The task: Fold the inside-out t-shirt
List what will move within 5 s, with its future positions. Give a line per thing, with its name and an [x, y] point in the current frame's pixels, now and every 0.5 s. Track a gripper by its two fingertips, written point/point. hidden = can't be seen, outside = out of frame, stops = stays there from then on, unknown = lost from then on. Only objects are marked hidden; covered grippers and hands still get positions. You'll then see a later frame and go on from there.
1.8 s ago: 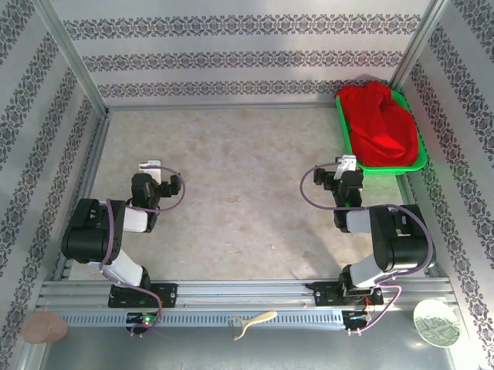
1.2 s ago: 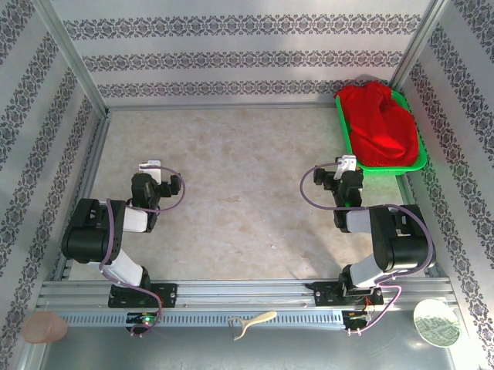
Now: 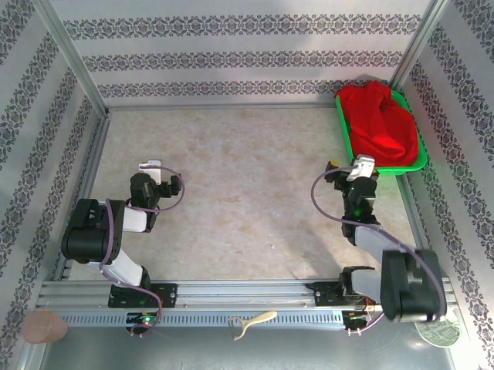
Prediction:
red t-shirt: [378, 126] [378, 126] [378, 126] [378, 126] [374, 124] [353, 123] [274, 138] [216, 169] [211, 177] [211, 177] [230, 165]
robot's left gripper: [150, 173]/[175, 174] [149, 121]/[179, 124] [193, 133]/[222, 140] [210, 151]/[236, 156] [211, 154]/[237, 160] [196, 159]/[223, 162] [185, 167]/[212, 170] [179, 180]/[206, 181] [152, 180]/[177, 168] [141, 183]/[164, 168] [149, 187]/[172, 174]
robot's right gripper: [336, 161]/[364, 166] [364, 94]/[389, 106] [367, 109]/[389, 126] [373, 107]/[393, 123] [376, 120]/[376, 120] [334, 87]/[334, 87] [293, 46]/[293, 46] [268, 156]/[283, 159] [212, 179]/[229, 175] [195, 185]/[199, 183] [231, 139]/[232, 139]

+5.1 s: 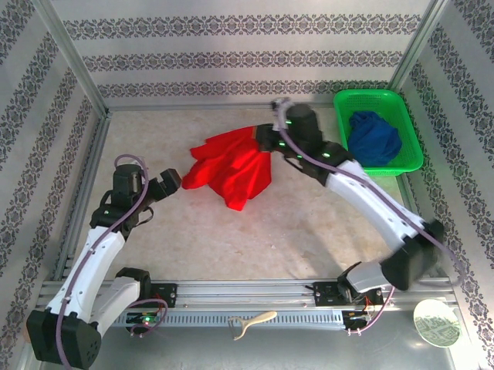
red t-shirt: [235, 163] [260, 175] [275, 183] [259, 173] [220, 148] [245, 187] [234, 185] [224, 187] stops
robot's left gripper: [152, 187]/[175, 176] [178, 193]/[202, 187] [223, 196]/[246, 206] [241, 183]/[241, 183] [186, 111]/[186, 111] [197, 145]/[197, 145] [201, 141]/[201, 141] [163, 148]/[186, 136] [229, 176]/[252, 185] [248, 176]/[257, 182] [246, 137]/[246, 137]
robot's right gripper: [255, 131]/[255, 131] [288, 172]/[303, 174] [293, 223]/[310, 227] [289, 208]/[289, 208] [311, 139]/[311, 140] [299, 140]/[314, 144] [281, 159]/[308, 159] [269, 174]/[294, 177] [293, 163]/[314, 176] [301, 172]/[318, 186] [289, 176]/[304, 185]

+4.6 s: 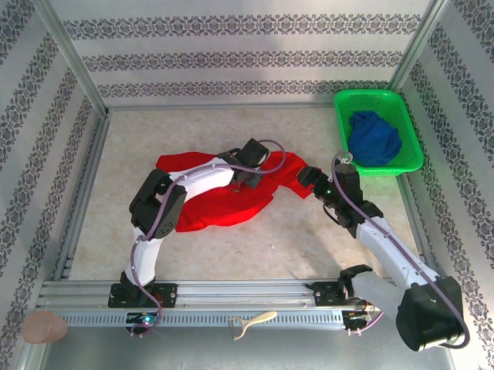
red t-shirt: [224, 187] [226, 187] [228, 186] [231, 186] [234, 189] [237, 192] [247, 176] [264, 150] [258, 155] [255, 161] [253, 162]
robot's left gripper: [251, 174]/[251, 174] [247, 128]/[247, 128] [246, 131]/[246, 132] [247, 130]/[247, 130] [223, 137]/[246, 146] [202, 186]/[226, 196] [214, 183]/[216, 184] [172, 114]/[172, 114] [171, 109]/[171, 109] [171, 115]/[195, 110] [186, 191]/[211, 188]
robot's right gripper: [302, 173]/[318, 185] [280, 180]/[296, 188] [258, 175]/[278, 180] [265, 160]/[291, 161] [273, 152]/[274, 152] [283, 155]/[284, 155] [287, 154]/[287, 154] [339, 116]/[340, 116] [322, 102]/[322, 102] [287, 94]/[307, 97] [302, 184]/[323, 189]

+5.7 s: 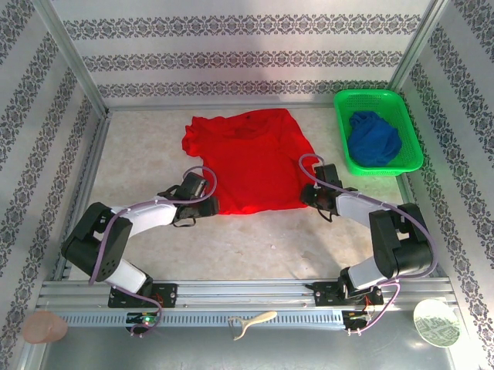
red t-shirt: [253, 163] [250, 137] [253, 155] [257, 177] [259, 187] [259, 187] [259, 187] [259, 187] [258, 178] [259, 152] [258, 157]
robot's left gripper: [201, 209]/[216, 207] [197, 131]/[197, 130] [176, 122]/[176, 122] [190, 153]/[195, 151] [188, 177]/[206, 171] [202, 187]/[210, 186] [207, 181]/[207, 181] [208, 179]/[208, 179] [194, 130]/[194, 130] [144, 111]/[144, 111] [179, 88]/[179, 88]
robot's right gripper: [304, 195]/[310, 197] [310, 132]/[311, 132] [320, 126]/[320, 126] [299, 150]/[310, 159] [304, 161]/[319, 168] [309, 167]/[325, 176] [306, 165]/[316, 172] [304, 169]/[308, 172] [313, 126]/[314, 126] [368, 112]/[369, 112] [325, 82]/[325, 83]

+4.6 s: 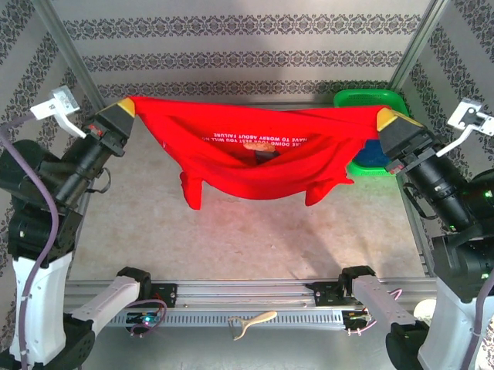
red t-shirt: [261, 146] [256, 161] [260, 60] [249, 154] [250, 164] [251, 173] [252, 172] [252, 172] [252, 172] [253, 171] [255, 168]
robot's left gripper: [134, 100]/[134, 100] [182, 74]/[182, 74] [155, 16]/[155, 16] [174, 188]/[175, 188] [165, 212]/[165, 212] [157, 237]/[167, 224] [164, 209]/[186, 200] [231, 215]/[251, 235] [248, 213]/[264, 234] [262, 213]/[263, 213] [263, 203]/[263, 203]
robot's right gripper: [380, 108]/[380, 108] [316, 74]/[316, 74] [335, 17]/[335, 18] [310, 205]/[311, 205] [310, 224]/[310, 224] [315, 230]/[326, 241] [312, 221]/[326, 229] [306, 211]/[331, 223] [315, 204]/[332, 219] [304, 218]/[312, 227] [285, 232]/[289, 236]

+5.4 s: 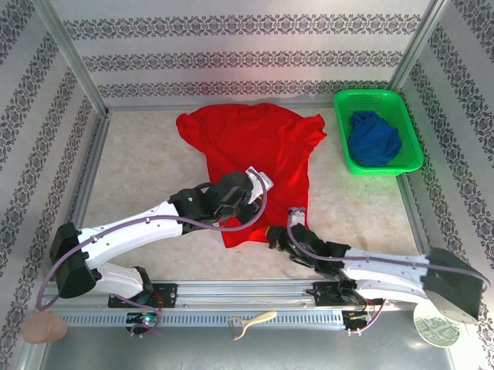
red t-shirt: [256, 166] [259, 165] [261, 164] [260, 161] [259, 157] [254, 163] [249, 168] [248, 173] [263, 173] [277, 174] [289, 174]
robot's left gripper: [258, 198]/[258, 198] [255, 193]/[255, 193] [254, 194]/[255, 194] [255, 195]/[255, 195] [248, 195]/[248, 195] [251, 197]/[251, 197] [264, 195]/[264, 195] [292, 209]/[292, 209] [293, 221]/[294, 221] [298, 213]/[298, 213] [284, 208]/[284, 208]
robot's right gripper: [268, 230]/[268, 230] [244, 219]/[244, 219] [252, 217]/[252, 217] [230, 210]/[230, 210] [249, 185]/[249, 186] [261, 188]/[261, 188] [230, 205]/[230, 205] [232, 172]/[234, 172] [260, 167]/[271, 174] [269, 157]/[289, 168] [272, 164]/[291, 175]

